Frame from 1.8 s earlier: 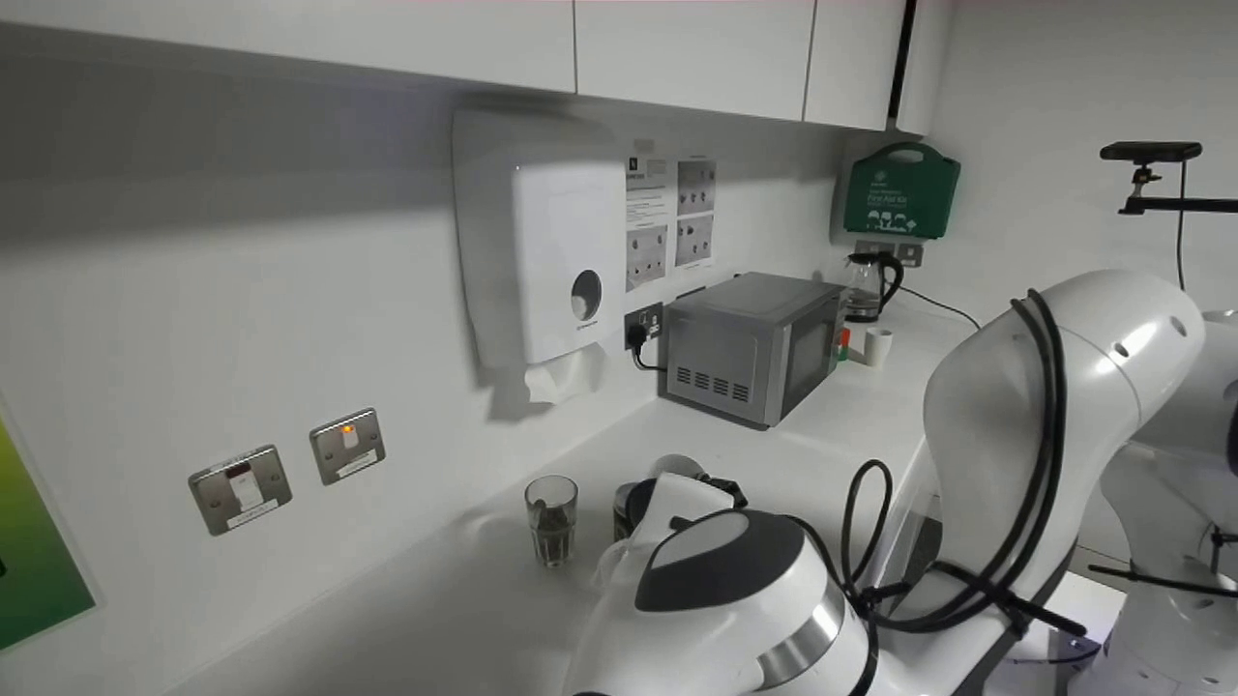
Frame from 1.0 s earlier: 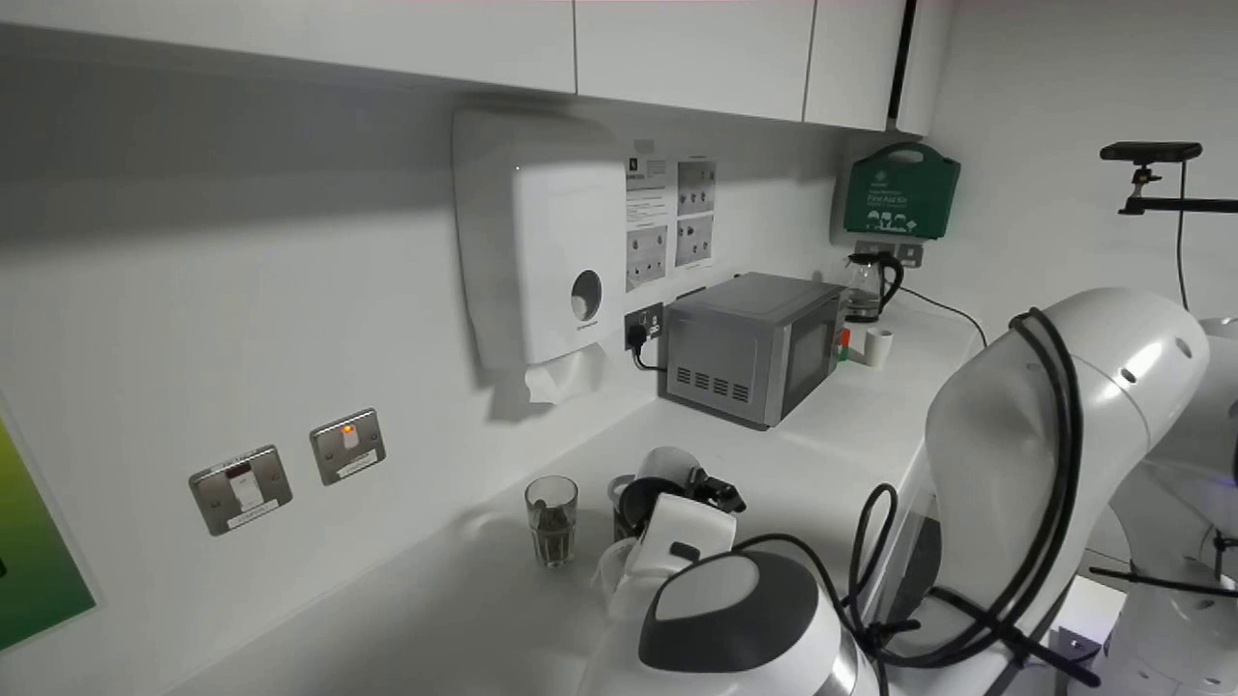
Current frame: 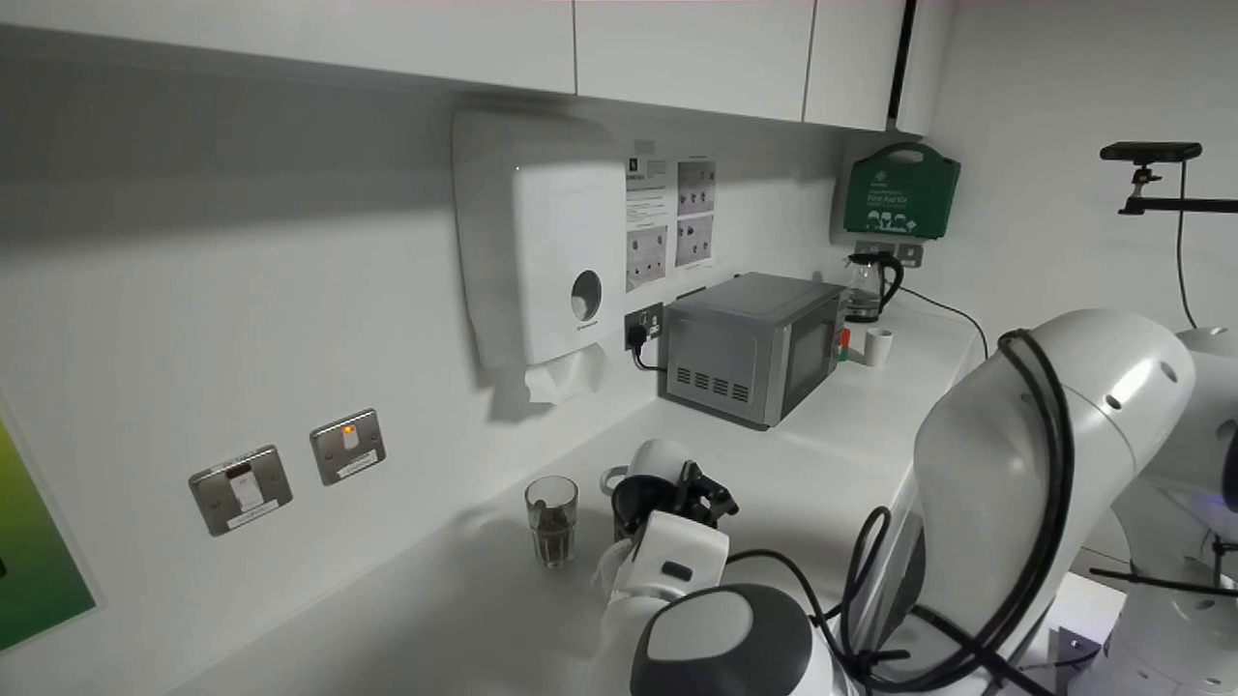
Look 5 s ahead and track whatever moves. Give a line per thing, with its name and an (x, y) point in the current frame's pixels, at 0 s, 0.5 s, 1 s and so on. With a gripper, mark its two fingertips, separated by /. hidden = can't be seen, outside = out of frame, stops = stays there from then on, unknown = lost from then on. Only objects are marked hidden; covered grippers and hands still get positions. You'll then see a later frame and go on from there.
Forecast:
white enamel mug: (652, 474) (650, 470) (653, 465) (651, 460) (650, 457) (649, 452) (647, 448) (645, 446) (644, 440) (643, 431) (641, 425)
gripper: (688, 465)/(684, 467) (684, 463)/(680, 465) (687, 457)/(683, 458) (686, 455)/(681, 456) (684, 449)/(680, 451) (684, 444)/(680, 446) (681, 440)/(677, 442) (679, 436)/(674, 438) (679, 429)/(674, 430) (680, 421)/(676, 422) (679, 416)/(675, 417)

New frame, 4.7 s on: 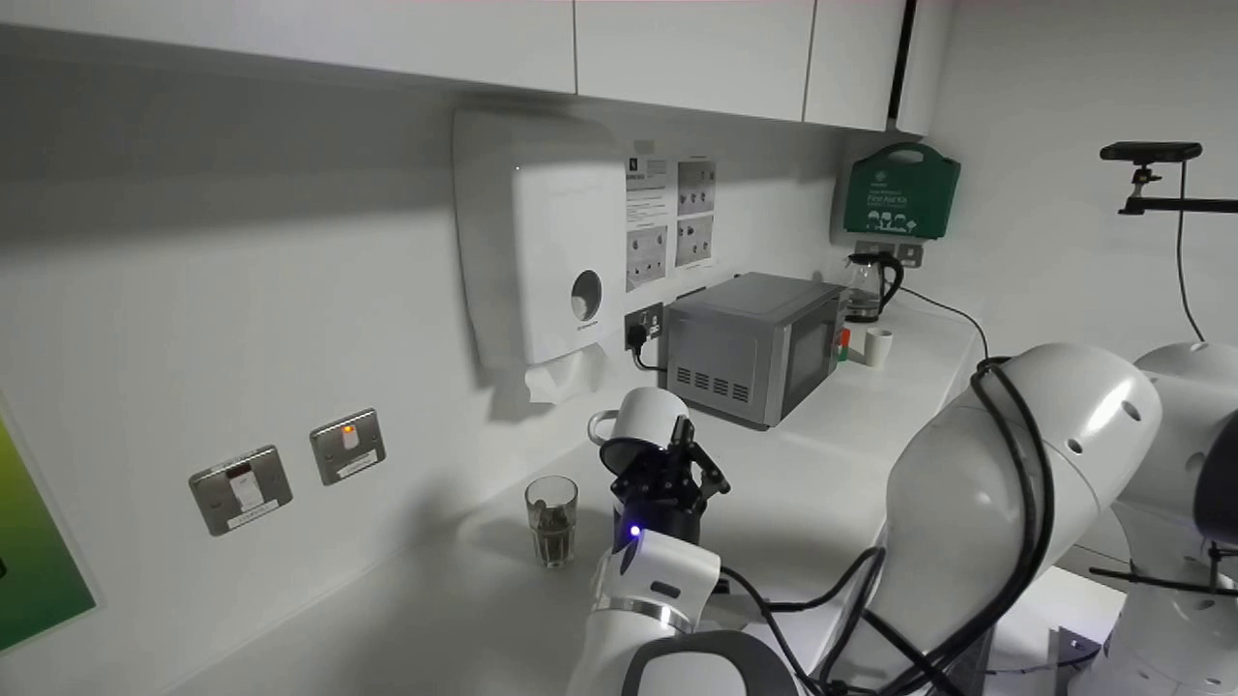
gripper: (680, 418)/(676, 419) (679, 414)/(674, 415) (678, 412)/(674, 413) (677, 410)/(673, 411) (675, 423)/(670, 424) (674, 411)/(670, 412) (677, 414)/(672, 415) (678, 412)/(673, 413) (673, 434)/(669, 435) (665, 452)/(660, 453) (659, 456)/(654, 457)

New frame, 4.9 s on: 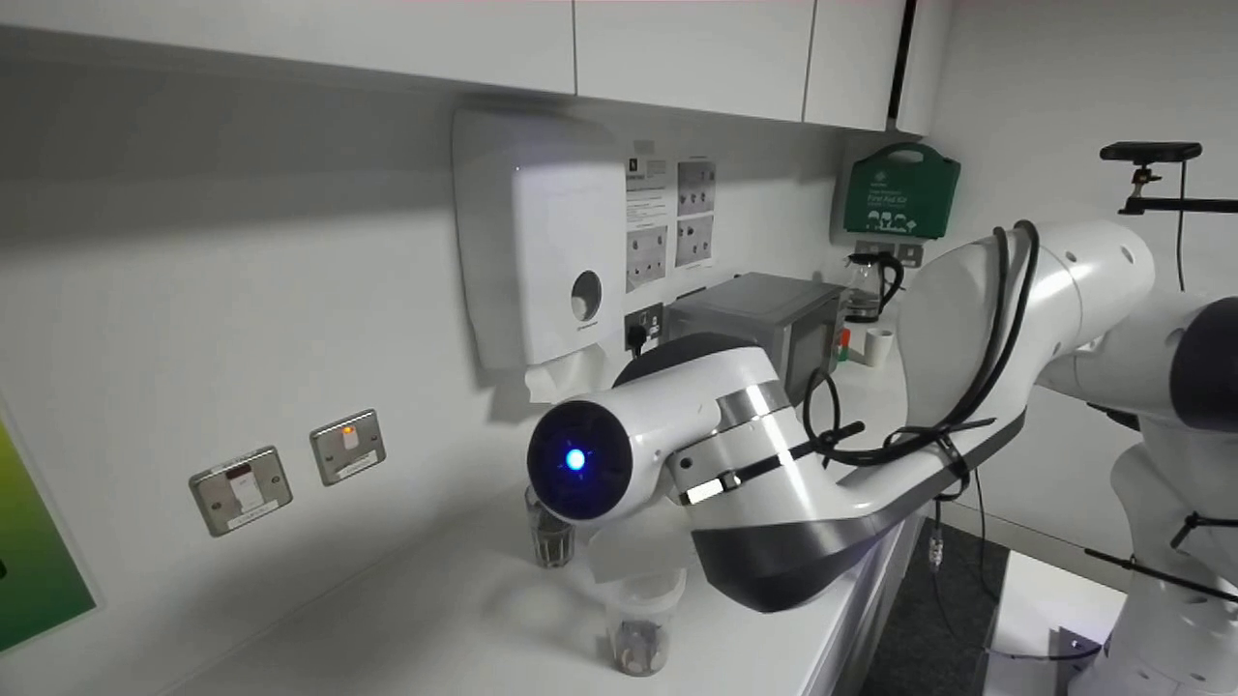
white enamel mug: hidden (623, 458) (633, 465) (650, 480) (675, 487) (695, 493) (703, 496) (705, 497) (707, 497) (708, 496) (708, 487)
gripper: (659, 456)/(655, 457) (655, 452)/(651, 453) (663, 468)/(659, 468) (682, 487)/(678, 487) (705, 492)/(701, 492) (723, 501)/(718, 501) (732, 505)/(728, 505) (732, 506)/(728, 505) (732, 511)/(728, 511) (736, 505)/(732, 505) (732, 495)/(729, 494)

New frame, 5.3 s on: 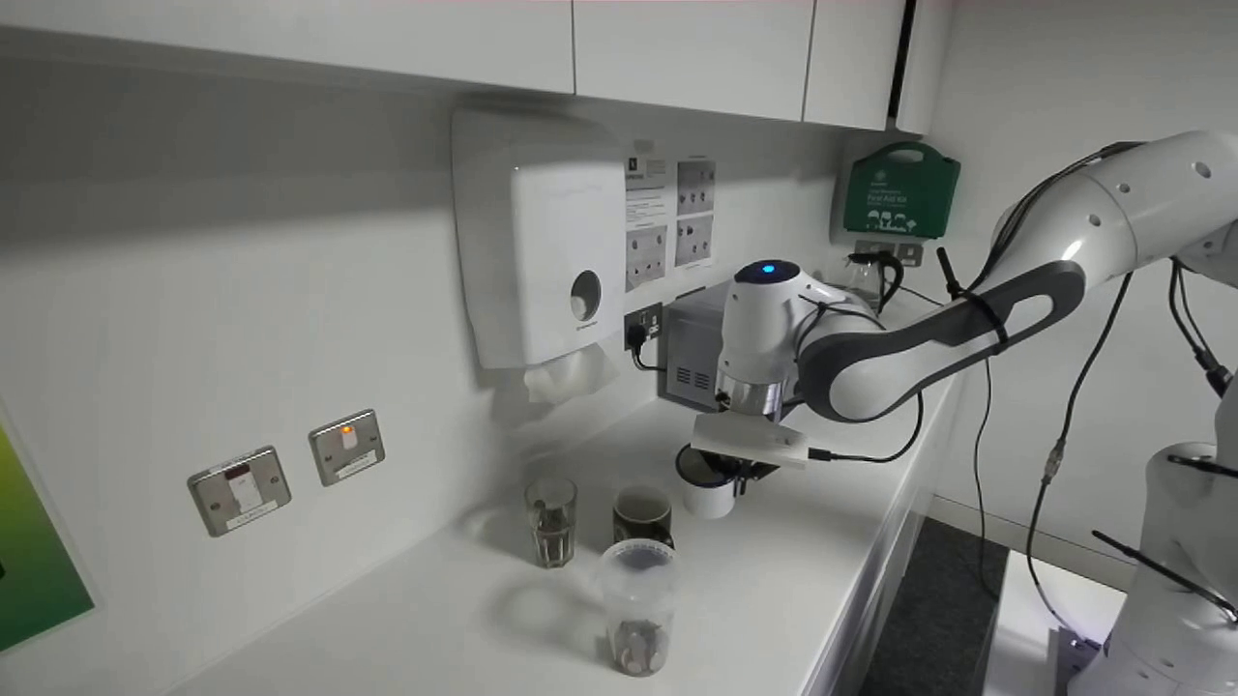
gripper: (733, 492)/(729, 492) (739, 489)/(735, 488) (736, 484)/(733, 483) (738, 485)/(734, 483) (740, 495)/(737, 494) (740, 507)/(736, 506) (739, 512)/(736, 511) (750, 515)/(721, 507) (750, 489)/(695, 476) (744, 481)/(687, 469) (732, 479)/(675, 463)

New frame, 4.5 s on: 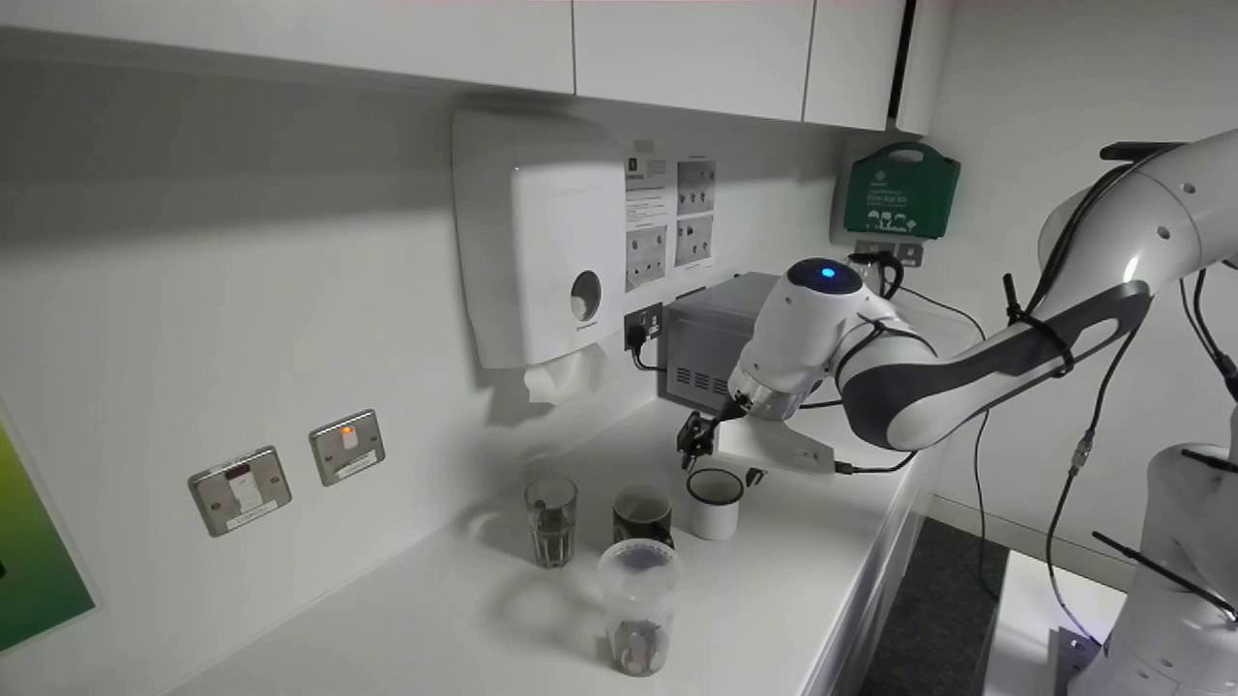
dark patterned mug: (642, 518) (642, 518) (642, 518) (642, 518) (642, 518) (642, 518) (643, 518) (650, 518) (653, 515) (672, 498) (693, 478)
gripper: (743, 481)/(686, 468) (731, 480)/(674, 464) (705, 507)/(648, 495) (696, 509)/(641, 498) (701, 499)/(648, 487) (700, 510)/(647, 500) (693, 522)/(652, 516) (677, 530)/(668, 529) (676, 530)/(671, 530) (689, 520)/(684, 519) (717, 484)/(712, 484)

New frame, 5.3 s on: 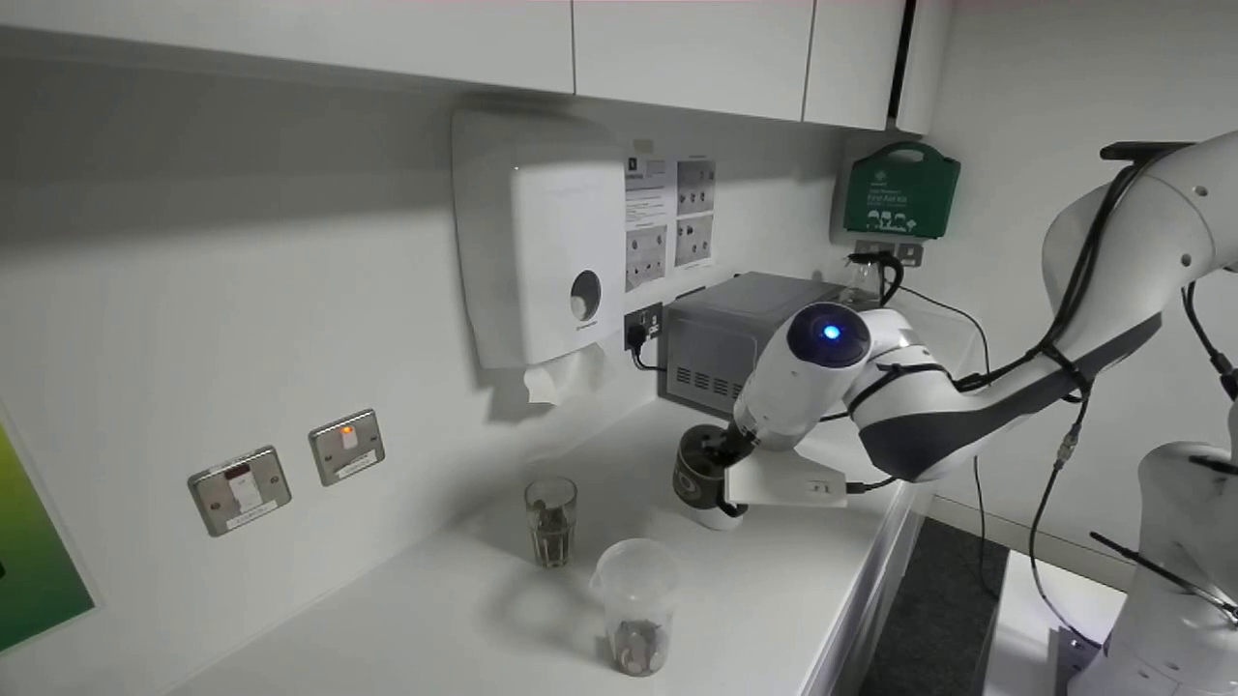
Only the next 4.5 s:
dark patterned mug: (704, 468) (708, 482) (710, 493) (711, 499) (711, 505) (706, 501) (689, 478) (673, 466) (661, 478) (659, 488)
gripper: (730, 469)/(725, 468) (734, 480)/(729, 481) (734, 487)/(729, 488) (734, 487)/(729, 488) (735, 501)/(730, 502) (731, 500)/(726, 501) (712, 463)/(706, 465) (696, 454)/(690, 456) (680, 466)/(675, 468) (684, 473)/(679, 475)

